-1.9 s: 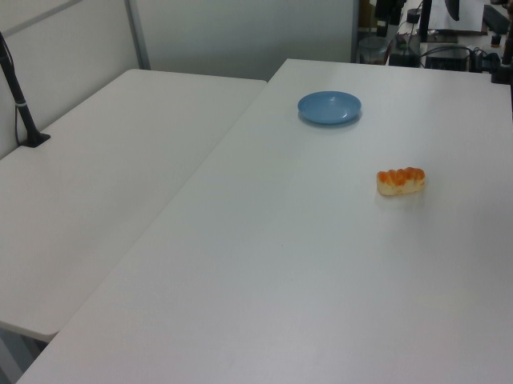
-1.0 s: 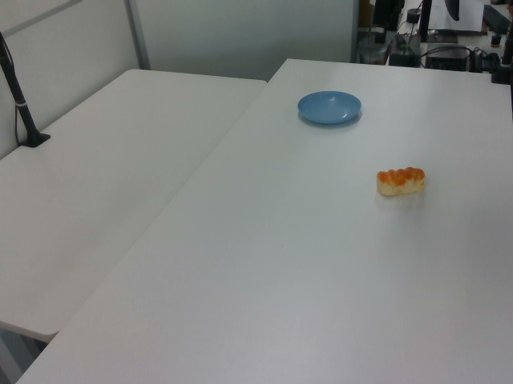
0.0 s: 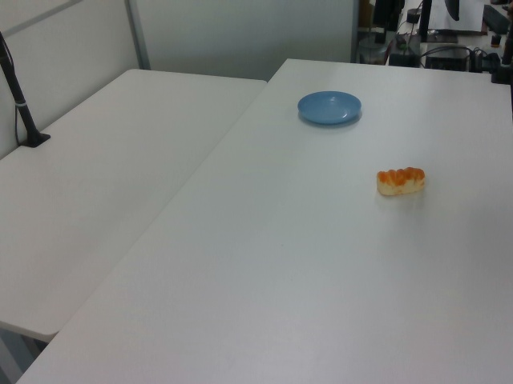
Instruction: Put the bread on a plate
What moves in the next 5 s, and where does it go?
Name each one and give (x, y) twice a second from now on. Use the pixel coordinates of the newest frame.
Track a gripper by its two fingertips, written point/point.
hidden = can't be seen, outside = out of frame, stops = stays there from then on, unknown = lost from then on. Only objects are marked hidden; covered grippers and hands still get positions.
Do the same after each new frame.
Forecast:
orange-topped bread roll: (401, 182) (401, 182) (401, 182) (401, 182) (401, 182) (401, 182) (401, 182) (401, 182) (400, 179) (392, 156) (382, 101)
gripper: (391, 32)/(380, 44) (391, 34)/(380, 46) (393, 33)/(385, 45) (408, 59)/(407, 71) (418, 100)/(428, 111) (418, 121)/(435, 131) (403, 147)/(419, 160) (395, 167)/(409, 182) (396, 181)/(403, 191) (388, 166)/(392, 172) (380, 99)/(380, 104)

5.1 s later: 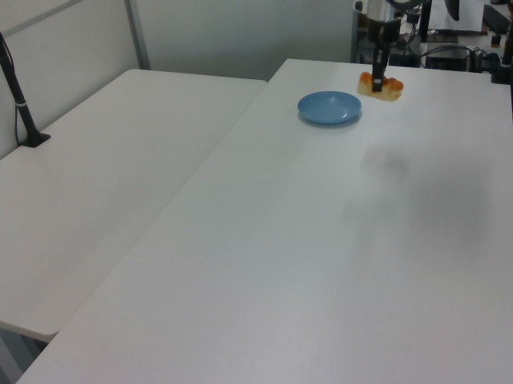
orange-topped bread roll: (380, 87) (356, 90) (343, 89) (340, 93) (342, 99) stops
gripper: (377, 90)/(376, 94) (355, 90)/(350, 94) (342, 85)/(336, 89) (343, 93)/(336, 96) (344, 97)/(334, 100) (348, 94)/(329, 100) (348, 86)/(326, 91) (372, 53)/(346, 60) (399, 16)/(373, 25) (384, 37)/(368, 50) (383, 41)/(372, 54)

